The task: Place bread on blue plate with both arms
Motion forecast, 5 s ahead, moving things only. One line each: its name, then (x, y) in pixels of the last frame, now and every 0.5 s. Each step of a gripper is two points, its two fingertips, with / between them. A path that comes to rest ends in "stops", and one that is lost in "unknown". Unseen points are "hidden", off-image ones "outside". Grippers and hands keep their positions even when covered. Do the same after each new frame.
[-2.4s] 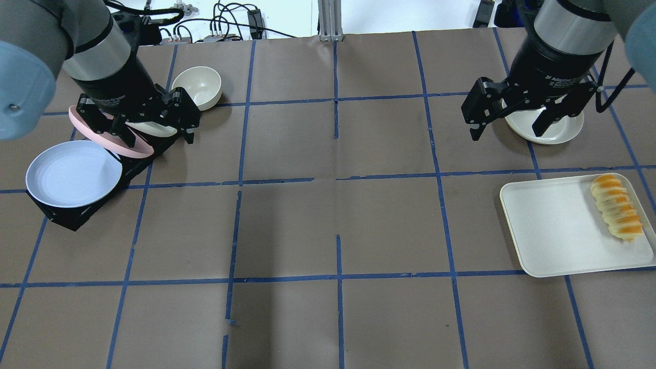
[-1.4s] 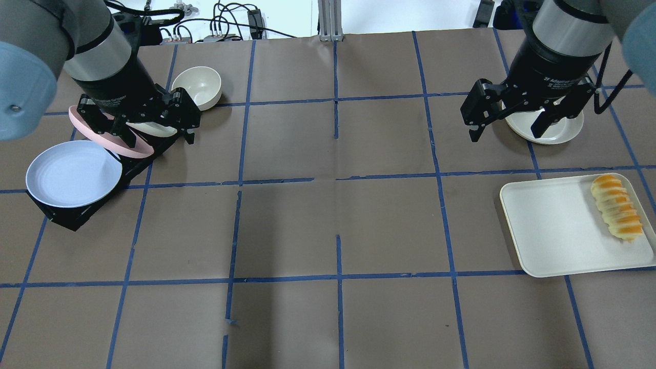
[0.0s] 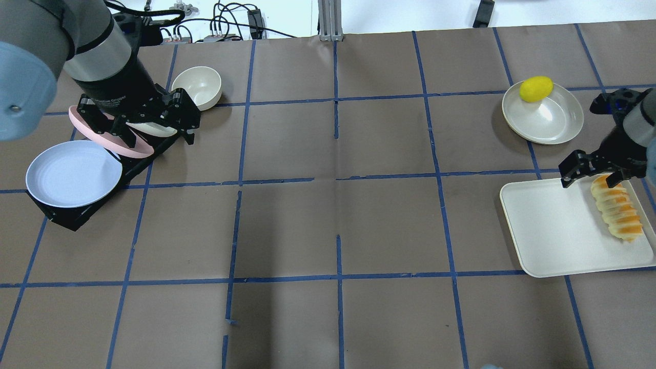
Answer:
bread roll: (617, 207) (617, 207) (617, 207) (617, 207) (616, 208) (622, 201) (637, 184) (651, 167) (629, 141) (563, 126) (528, 130)
robot's left gripper: (137, 144)/(190, 141) (131, 143)/(184, 142) (74, 143)/(125, 143) (9, 151)/(55, 155) outside/(29, 162) (0, 150)/(29, 157) (9, 144)/(34, 151) (27, 142)/(50, 147) (36, 149)/(56, 153) (45, 158)/(59, 161) (50, 160)/(51, 160)
robot's right gripper: (567, 182)/(609, 182) (579, 196)/(617, 187) (594, 201)/(629, 193) (604, 213)/(639, 206) (608, 221)/(642, 216) (613, 225)/(630, 223) (624, 220)/(628, 220) outside (653, 163)/outside (566, 147)/(572, 146) (496, 158)/(502, 157)

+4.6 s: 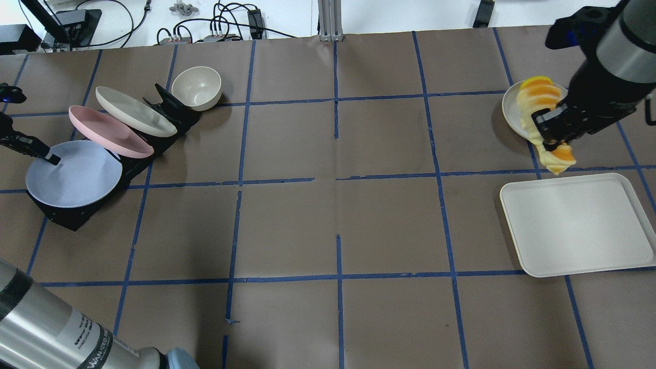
bread roll: (546, 124) (524, 132) (501, 140) (482, 147) stops
blue plate: (74, 173) (68, 186) (62, 200) (58, 214) (88, 226) (135, 221) (192, 207) (249, 199) (281, 195) (304, 191) (326, 187)
robot's left gripper: (47, 160)/(58, 161) (48, 160)/(50, 160) (32, 170)/(34, 170) (32, 194)/(34, 194) (57, 212)/(59, 212) (105, 201)/(107, 201) (166, 188)/(167, 188) (222, 181)/(223, 181) (256, 177)/(258, 178) (281, 175)/(282, 176) (296, 172)/(298, 172)
robot's right gripper: (548, 148)/(554, 147) (490, 160)/(496, 160) (482, 171)/(489, 170) stops

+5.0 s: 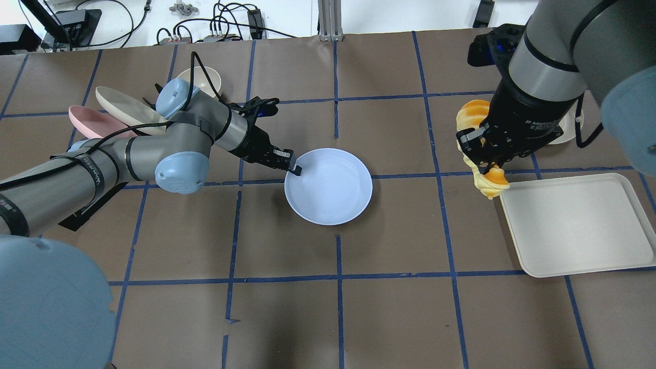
bread roll: (482, 148) (481, 147) (462, 144) (409, 140) (362, 165) (346, 184) (339, 193) (344, 195) stops
blue plate: (328, 187) (340, 194) stops
robot's left gripper: (298, 172)/(299, 172) (302, 173)/(310, 174) (292, 169)/(315, 170) (277, 166)/(303, 166) (272, 166)/(299, 165) stops
robot's right gripper: (483, 171)/(489, 170) (482, 171)/(488, 170) (470, 164)/(475, 163) (408, 157)/(413, 157) (363, 179)/(368, 179) (347, 198)/(351, 198) (339, 205)/(343, 205) (336, 206)/(346, 204) (322, 202)/(359, 194) (327, 168)/(367, 161) (370, 108)/(417, 107)

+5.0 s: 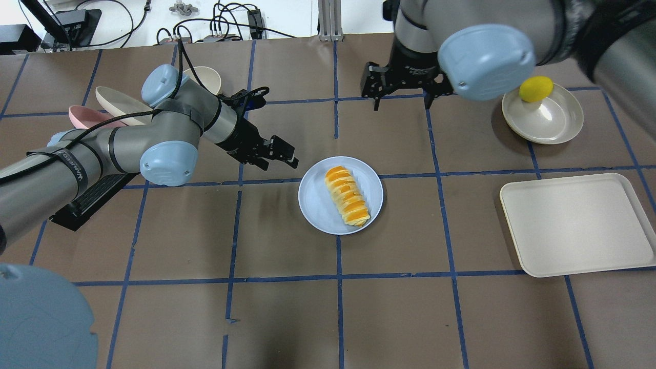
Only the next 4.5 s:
robot's left gripper: (269, 167)/(296, 165) (269, 167)/(296, 164) (268, 166)/(296, 163) (268, 165)/(296, 163) (268, 165)/(295, 163) (268, 166)/(296, 163) (253, 160)/(283, 158) (218, 140)/(255, 140) (178, 123)/(222, 126) (162, 115)/(212, 115)
robot's right gripper: (377, 106)/(424, 105) (445, 72)/(497, 76) (454, 78)/(510, 81) (454, 110)/(514, 112) (457, 117)/(518, 119) (463, 117)/(525, 119) stops

